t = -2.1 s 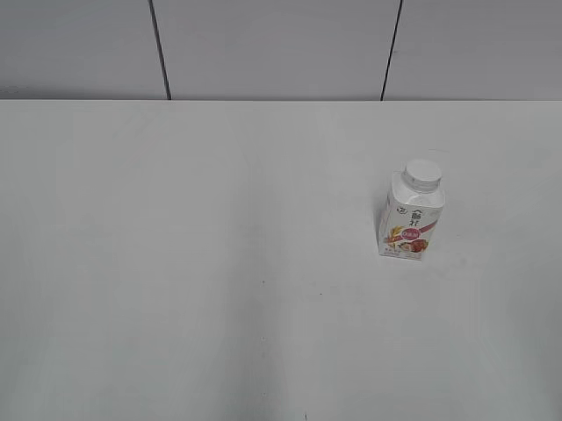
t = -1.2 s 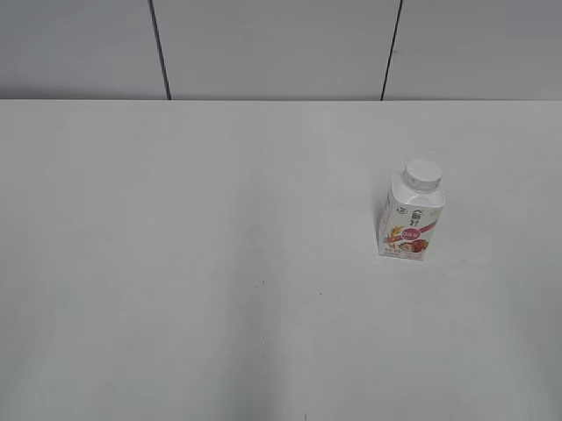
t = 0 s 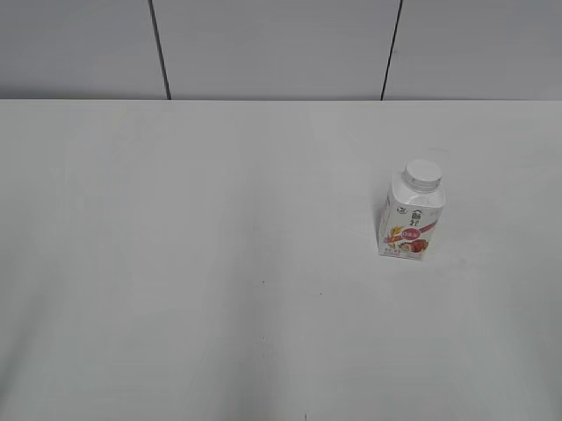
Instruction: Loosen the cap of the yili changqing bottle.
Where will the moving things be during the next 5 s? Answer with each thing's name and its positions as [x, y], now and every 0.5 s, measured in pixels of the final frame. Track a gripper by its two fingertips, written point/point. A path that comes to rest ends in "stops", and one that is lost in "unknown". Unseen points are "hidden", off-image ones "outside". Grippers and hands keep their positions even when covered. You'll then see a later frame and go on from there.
robot's left gripper: outside outside outside outside [83, 79]/[117, 91] [173, 92]/[192, 111] [273, 130]/[282, 154] [339, 153]/[346, 181] [380, 179]/[388, 211] [389, 180]/[400, 210] [406, 181]/[418, 213]

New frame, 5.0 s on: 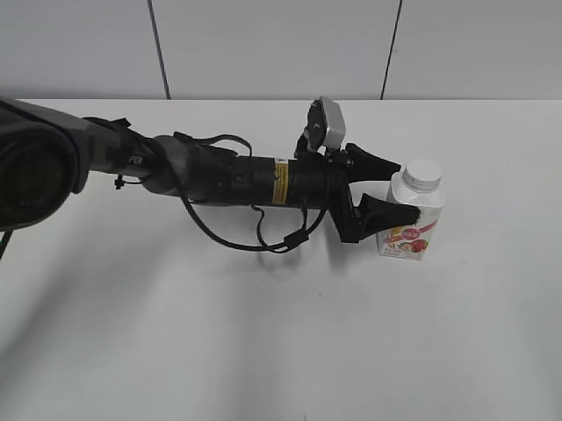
white yogurt bottle: [411, 216] [411, 216] [378, 214] [340, 204] [336, 207] [338, 207] [346, 215] [346, 218] stops
white bottle cap: [422, 174] [422, 174] [386, 172] [342, 161] [338, 163] [341, 164] [351, 170] [352, 174] [351, 178] stops
robot's left gripper: [406, 181]/[418, 213] [409, 192]/[416, 216] [375, 190]/[377, 213] [332, 191]/[331, 211] [317, 189]/[316, 207] [315, 183]/[314, 202] [342, 194]/[340, 216] [342, 195]/[340, 216] [340, 198]/[337, 220] stops

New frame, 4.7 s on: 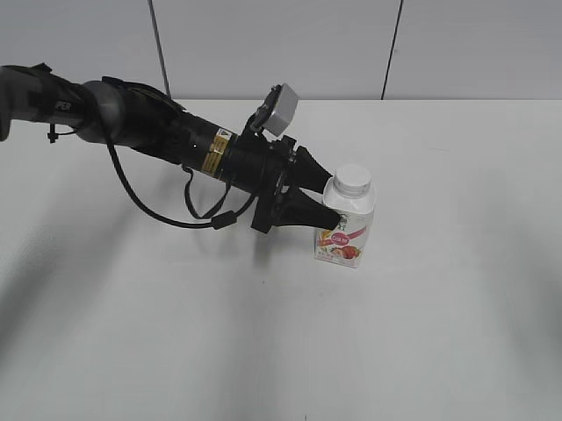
robot's right gripper: outside [560, 192]/outside [444, 157]/[466, 135] [382, 168]/[397, 137] [342, 172]/[363, 144] [345, 179]/[373, 156] [338, 193]/[365, 168] [339, 187]/[366, 166] [340, 193]/[365, 173] [352, 195]/[362, 172] [364, 196]/[352, 170]

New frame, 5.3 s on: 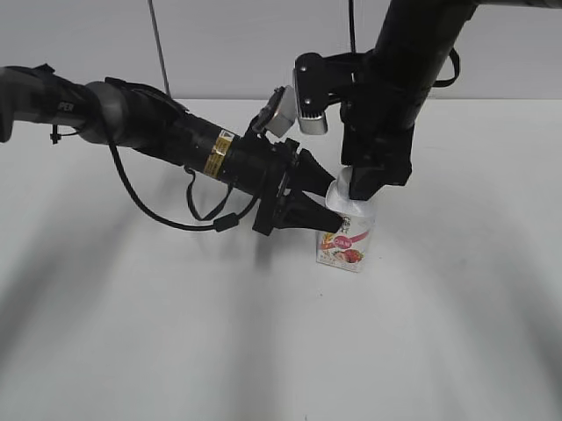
robot's right gripper: [358, 196]/[348, 166] [352, 195]/[359, 160] [337, 177]/[376, 159] [339, 179]/[379, 162] [335, 190]/[369, 177] [347, 199]/[360, 179] [360, 204]/[350, 179] [364, 209]/[356, 172] [337, 174]/[374, 154] [335, 178]/[379, 165] [341, 183]/[370, 175]

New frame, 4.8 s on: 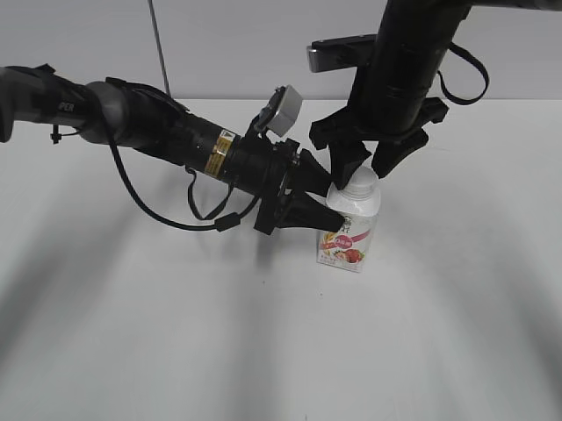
white yogurt bottle: [349, 226] [350, 227] [350, 227] [347, 209] [349, 186] [348, 177] [348, 168] [348, 170] [349, 176] [350, 186] [350, 186]
white bottle cap: [358, 181] [358, 181] [358, 178] [361, 139] [422, 128] [427, 161] [432, 195] [432, 209] stops
robot's left gripper: [345, 202]/[342, 224] [345, 202]/[342, 224] [346, 203]/[342, 224] [344, 189]/[341, 212] [344, 165]/[346, 187] [345, 143]/[352, 162] [342, 147]/[349, 166] [342, 147]/[350, 167] [342, 159]/[350, 179] [344, 170]/[350, 192] [296, 169]/[298, 191]
robot's right gripper: [338, 184]/[374, 174] [350, 193]/[364, 173] [369, 194]/[349, 170] [355, 149]/[357, 124] [408, 133]/[435, 122] [435, 189]/[462, 183] [423, 187]/[450, 182] [421, 206]/[447, 202] [413, 197]/[452, 191] stops

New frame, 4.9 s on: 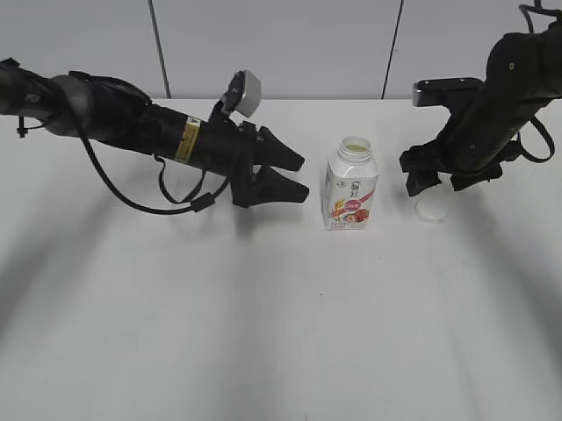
robot's left gripper: [308, 173]/[310, 195] [226, 97]/[235, 116] [85, 5]/[117, 21] [3, 63]/[35, 79] outside/[29, 163] outside outside outside outside stops
robot's right gripper: [413, 193]/[453, 187] [412, 167]/[452, 161] [417, 116]/[457, 106] [426, 118]/[467, 107] [468, 118]/[512, 109] [538, 133]/outside outside outside outside stops

